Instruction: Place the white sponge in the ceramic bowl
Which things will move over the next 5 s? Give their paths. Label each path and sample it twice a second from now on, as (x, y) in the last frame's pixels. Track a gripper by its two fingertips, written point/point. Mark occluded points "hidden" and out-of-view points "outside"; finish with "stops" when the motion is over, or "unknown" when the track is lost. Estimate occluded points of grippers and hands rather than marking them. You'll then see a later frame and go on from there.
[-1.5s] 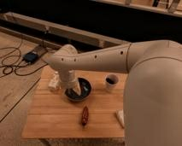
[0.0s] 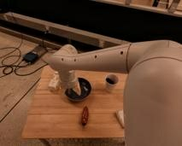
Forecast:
white sponge: (124, 119) (124, 119) (124, 119) (124, 119) (124, 119) (124, 119) (124, 119) (124, 119) (124, 119) (124, 119) (121, 114)
robot's right gripper: (63, 96)/(81, 94) (63, 96)/(81, 94) (63, 96)/(81, 94) (77, 97)/(93, 93) (95, 99)/(111, 96) (106, 105)/(122, 102) (110, 112)/(126, 109) (115, 115)/(130, 112) (115, 117)/(129, 113) (119, 117)/(124, 116) (120, 112)/(122, 112)

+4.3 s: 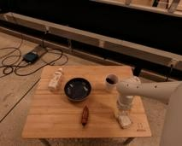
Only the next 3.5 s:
white sponge: (124, 119) (123, 118) (118, 107) (106, 99) (95, 93) (83, 88) (81, 86) (80, 85)
robot's right gripper: (117, 117)/(126, 115) (121, 114)/(122, 114) (116, 106)/(118, 106) (104, 96)/(105, 96) (92, 90)/(93, 89) (81, 86)/(82, 85) (74, 87)/(82, 81) (71, 87)/(83, 78)

